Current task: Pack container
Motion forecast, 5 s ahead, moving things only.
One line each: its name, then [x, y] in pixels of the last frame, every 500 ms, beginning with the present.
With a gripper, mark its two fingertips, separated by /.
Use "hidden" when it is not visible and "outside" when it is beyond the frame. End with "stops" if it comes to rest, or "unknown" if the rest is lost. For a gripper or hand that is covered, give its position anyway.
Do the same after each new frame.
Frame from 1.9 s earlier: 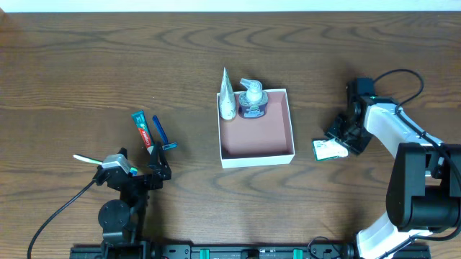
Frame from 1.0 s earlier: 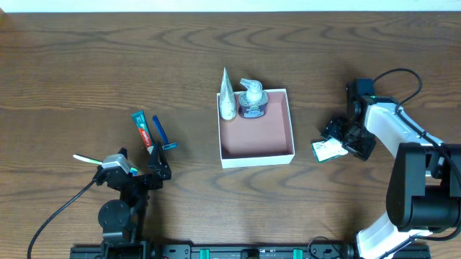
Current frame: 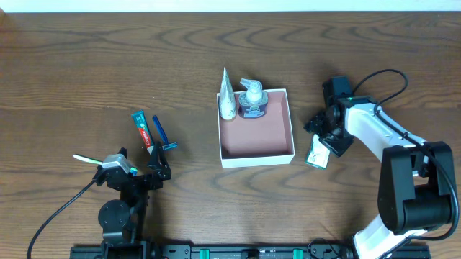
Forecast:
green and white soap box: [318, 151] [318, 150] [318, 150] [318, 149] [318, 147] [306, 136] [290, 123] [260, 124] [240, 135] stops
robot's right gripper: [312, 132]/[330, 149] [305, 129]/[330, 140] [306, 140]/[332, 147] [308, 142]/[324, 146] [308, 138]/[324, 142] [309, 115]/[326, 118] [292, 101]/[309, 103] [246, 112]/[262, 110] [226, 125]/[242, 123] stops

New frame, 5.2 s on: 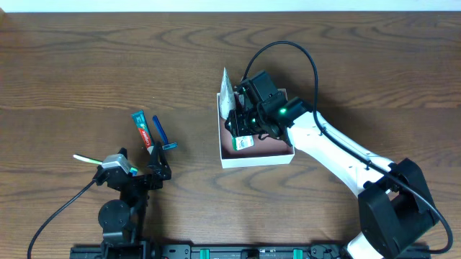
green and white soap box: [241, 135] [240, 136] [234, 133] [230, 131] stops
robot's left gripper: [127, 142]/[161, 140] [127, 142]/[161, 140] [127, 142]/[161, 140] [127, 142]/[161, 140] [127, 142]/[161, 140] [127, 142]/[161, 140] [127, 142]/[161, 140] [127, 142]/[161, 140] [127, 142]/[161, 140] [131, 145]/[164, 142] [124, 126]/[159, 113]
robot's right gripper: [228, 124]/[244, 122] [226, 126]/[242, 124] [224, 126]/[244, 124] [224, 126]/[243, 124] [228, 119]/[249, 116] [225, 133]/[247, 123] [228, 136]/[255, 123] [343, 92]/[380, 108] [359, 104]/[392, 123] stops

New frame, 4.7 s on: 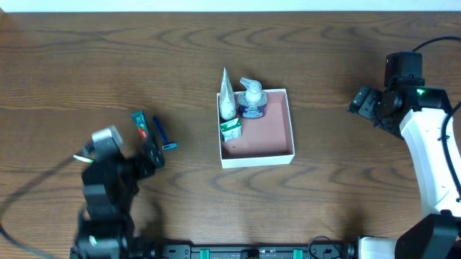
Colgate toothpaste tube: [143, 132] [143, 132] [143, 132] [143, 132] [144, 134] [135, 129] [140, 126] [192, 103] [247, 124] hidden hidden
robot's left gripper: [119, 134]/[155, 124] [131, 138]/[164, 125] [134, 130]/[166, 117] [125, 133]/[152, 118] [135, 138]/[151, 130] [142, 131]/[144, 130] [150, 126]/[150, 125] [198, 111]/[199, 111] [247, 136]/[248, 136] [252, 139]/[253, 140] [251, 140]/[251, 141]

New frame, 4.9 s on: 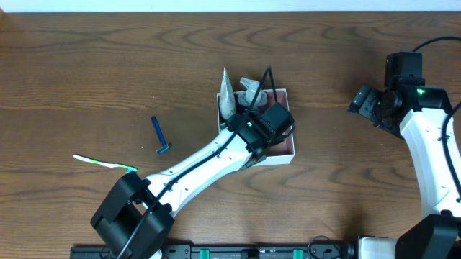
green and white toothbrush: [106, 164] [106, 164] [106, 164] [106, 164] [106, 164] [106, 164] [106, 164] [111, 138] [116, 112] [164, 118] [222, 131]
robot's left gripper: [251, 141]/[252, 141] [252, 127]/[255, 148] [243, 111]/[257, 138] [112, 109]/[155, 102] [91, 141]/[119, 115] [98, 167]/[116, 138] [109, 166]/[118, 148] [115, 156]/[115, 155] [116, 111]/[116, 110] [201, 108]/[203, 109] [246, 125]/[246, 126]

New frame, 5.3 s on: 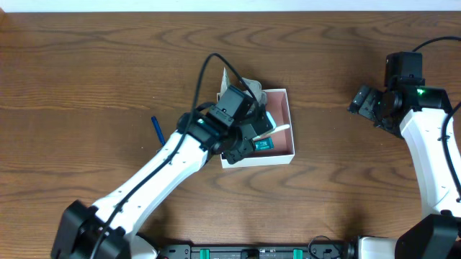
green and white toothbrush: [256, 139] [258, 140] [255, 155] stops
blue razor: [160, 135] [160, 135] [160, 135] [160, 135] [160, 135] [160, 135] [160, 135] [160, 135] [158, 135] [154, 134] [161, 111]
robot's left gripper: [256, 135]/[257, 136] [257, 133]/[259, 139] [253, 115]/[266, 148] [159, 87]/[199, 103] [121, 108]/[154, 96] [137, 122]/[167, 109] [146, 123]/[175, 112] [153, 130]/[173, 122] [163, 130]/[164, 130] [159, 127]/[160, 126] [207, 105]/[208, 105]

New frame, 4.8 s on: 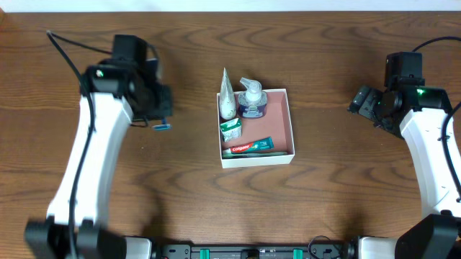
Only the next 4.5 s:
blue razor: [161, 111] hidden [240, 148] [241, 151] hidden hidden [241, 161] stops
robot's left gripper: [169, 99]/[170, 99] [251, 129]/[252, 130] [257, 143]/[257, 144] [252, 128]/[257, 160] [262, 118]/[267, 156] [254, 111]/[277, 146] [195, 168]/[226, 196] [160, 118]/[203, 133] [128, 118]/[174, 131] [139, 132]/[179, 144]

